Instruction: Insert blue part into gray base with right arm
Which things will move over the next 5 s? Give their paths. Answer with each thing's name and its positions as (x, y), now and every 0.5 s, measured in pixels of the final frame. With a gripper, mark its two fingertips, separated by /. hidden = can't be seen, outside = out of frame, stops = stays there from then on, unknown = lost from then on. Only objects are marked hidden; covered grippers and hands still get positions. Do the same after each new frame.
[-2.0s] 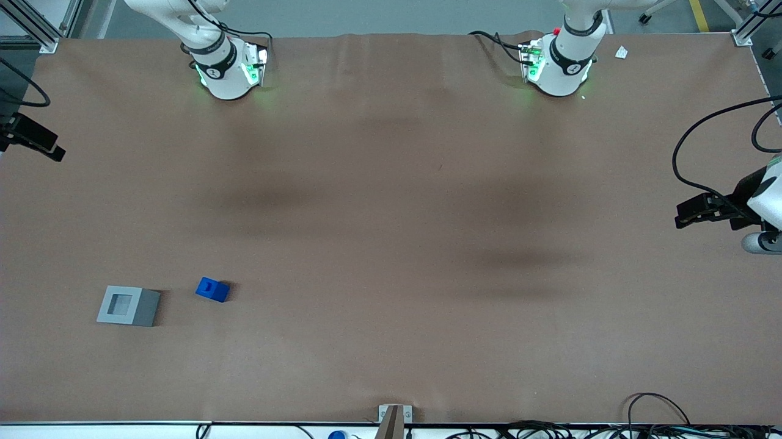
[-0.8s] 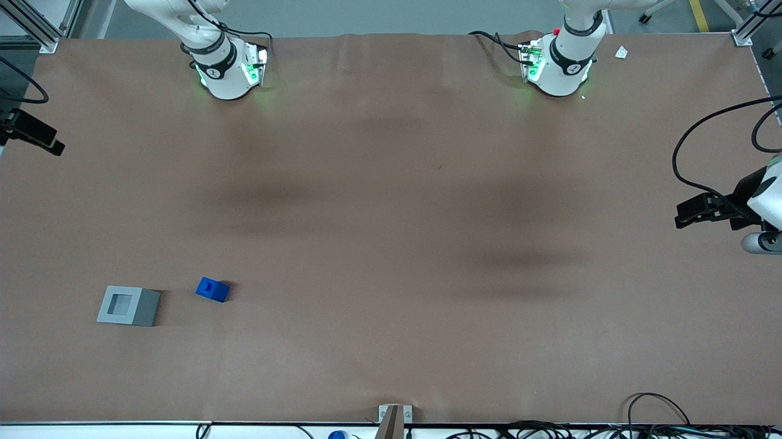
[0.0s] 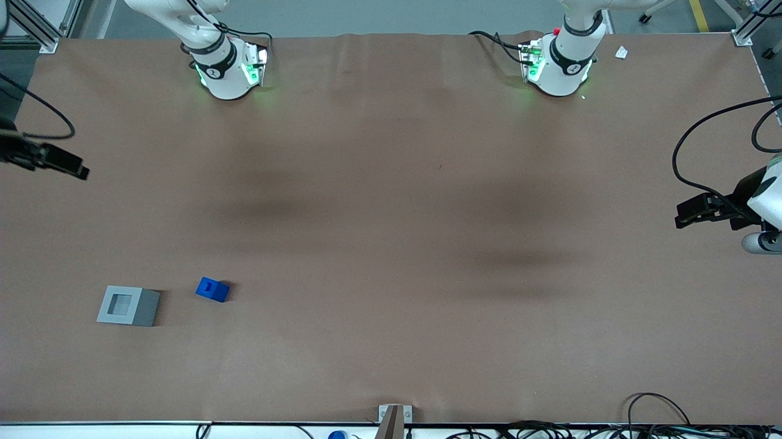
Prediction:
blue block part: (213, 289) (213, 289) (213, 289) (213, 289) (213, 289) (213, 289) (190, 284) (166, 279) (134, 281) (108, 295) (106, 299)
gripper: (39, 167)/(85, 175) (94, 239)/(133, 246) (169, 264)/(203, 270) (195, 274)/(224, 286) (195, 280)/(224, 292) (199, 282)/(226, 293) (204, 284)/(219, 291) (160, 272)/(179, 276) (117, 277)/(136, 278) (91, 290)/(111, 291) (94, 295)/(113, 297)

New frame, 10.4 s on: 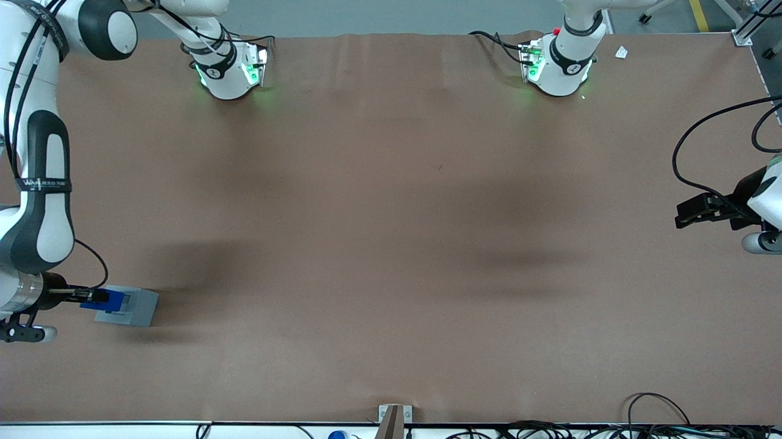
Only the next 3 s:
gripper: (89, 296)/(108, 297) (93, 300)/(112, 301) (95, 298)/(114, 300) (97, 297)/(115, 300) (99, 298)/(117, 301) (88, 300)/(121, 304) (62, 302)/(101, 305)

